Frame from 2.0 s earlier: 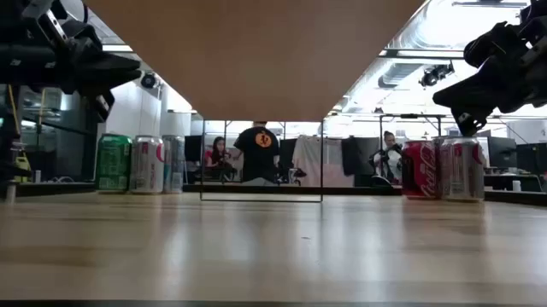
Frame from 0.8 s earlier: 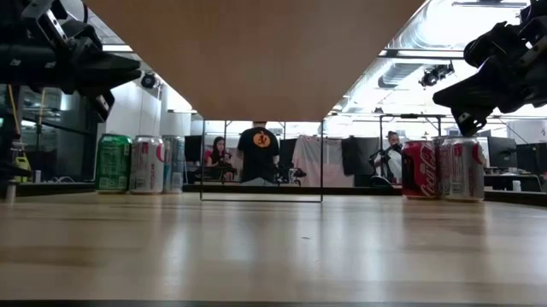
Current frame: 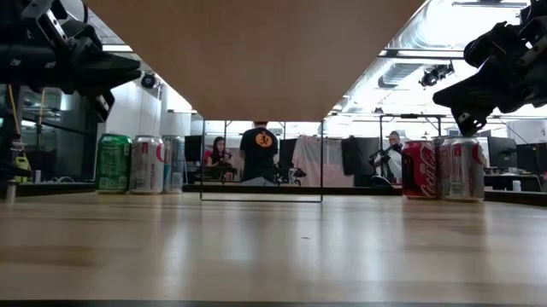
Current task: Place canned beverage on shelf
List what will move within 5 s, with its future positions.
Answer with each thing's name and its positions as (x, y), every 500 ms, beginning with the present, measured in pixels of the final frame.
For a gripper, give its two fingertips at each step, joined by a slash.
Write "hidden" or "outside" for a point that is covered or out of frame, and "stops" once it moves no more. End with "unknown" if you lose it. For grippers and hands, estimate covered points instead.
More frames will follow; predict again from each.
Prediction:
right gripper: (433, 96)/(434, 101) (433, 96)/(434, 101) (433, 96)/(434, 101) (433, 96)/(434, 101) (433, 96)/(434, 101) (433, 96)/(434, 101) (433, 96)/(434, 101) (433, 96)/(434, 101) (433, 96)/(434, 101) (427, 71)/(428, 76) (420, 40)/(420, 44)

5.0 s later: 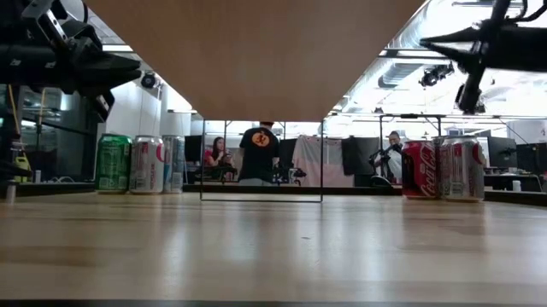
silver Diet Coke can: (462, 169) (462, 169) (462, 169) (462, 169) (462, 169) (462, 169) (460, 169) (463, 165) (471, 160) (464, 138) (415, 70)
right gripper: (420, 40)/(420, 44) (430, 51)/(442, 53) (438, 77)/(467, 77) (442, 102)/(478, 101) (437, 126)/(470, 125) (438, 135)/(472, 133) (439, 143)/(474, 141) (444, 146)/(479, 143) (452, 146)/(488, 140) (450, 125)/(485, 122) (416, 44)/(447, 60)

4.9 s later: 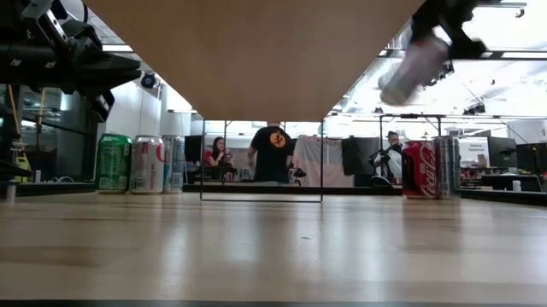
right gripper: (416, 44)/(447, 60) outside outside outside outside outside outside outside outside (326, 40)/(355, 42) (313, 57)/(342, 59)

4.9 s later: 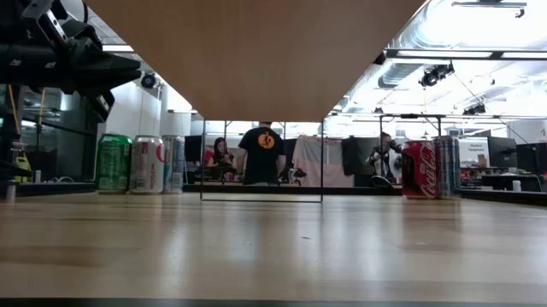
wooden shelf with black metal frame: (261, 94) (261, 94) (261, 94) (261, 94) (263, 95) (277, 95) (290, 97) (299, 101) stops
right gripper: (315, 55)/(344, 58) (306, 63)/(336, 65) (298, 70)/(328, 72) (291, 79)/(321, 81) (284, 85)/(313, 86) (277, 90)/(307, 92) (275, 92)/(306, 94) (290, 85)/(323, 87) (352, 69)/(381, 74) (414, 72)/(433, 86) (418, 66)/(442, 85)

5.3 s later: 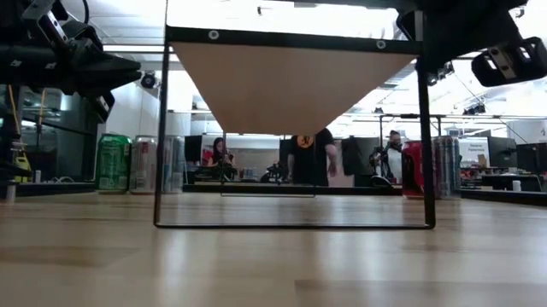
wooden shelf with black metal frame: (285, 100) (253, 98) (247, 98) stops
left gripper: (140, 65)/(141, 75) (140, 65)/(141, 75) (144, 53)/(144, 63) outside outside outside outside outside outside (178, 2)/(181, 6) (186, 4)/(189, 9)
right gripper: (403, 60)/(423, 72) (361, 26)/(376, 41) outside outside outside (303, 47)/(333, 51) (299, 55)/(329, 60) (292, 66)/(322, 70) (284, 72)/(314, 76) (278, 77)/(308, 80) (279, 79)/(309, 82)

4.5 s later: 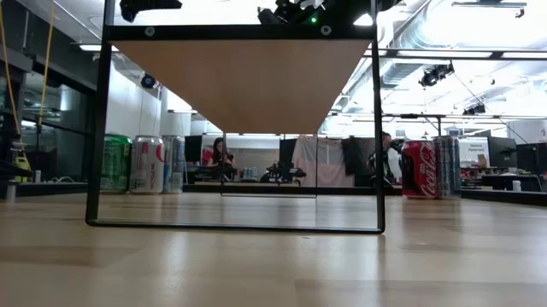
left gripper: (179, 2)/(182, 6) (187, 5)/(189, 9) (192, 7)/(195, 11) (192, 8)/(195, 13) (183, 9)/(182, 24) (174, 32)/(175, 48) (166, 66)/(174, 75) (158, 100)/(173, 101) (149, 130)/(173, 133) (143, 145)/(170, 150) (138, 147)/(161, 156)
right gripper: (278, 77)/(308, 80) (279, 79)/(309, 82) (281, 80)/(310, 84) (282, 80)/(313, 84) (291, 66)/(321, 71) (310, 47)/(337, 51) (333, 29)/(355, 30) (356, 11)/(374, 10) (364, 13)/(376, 13) stops

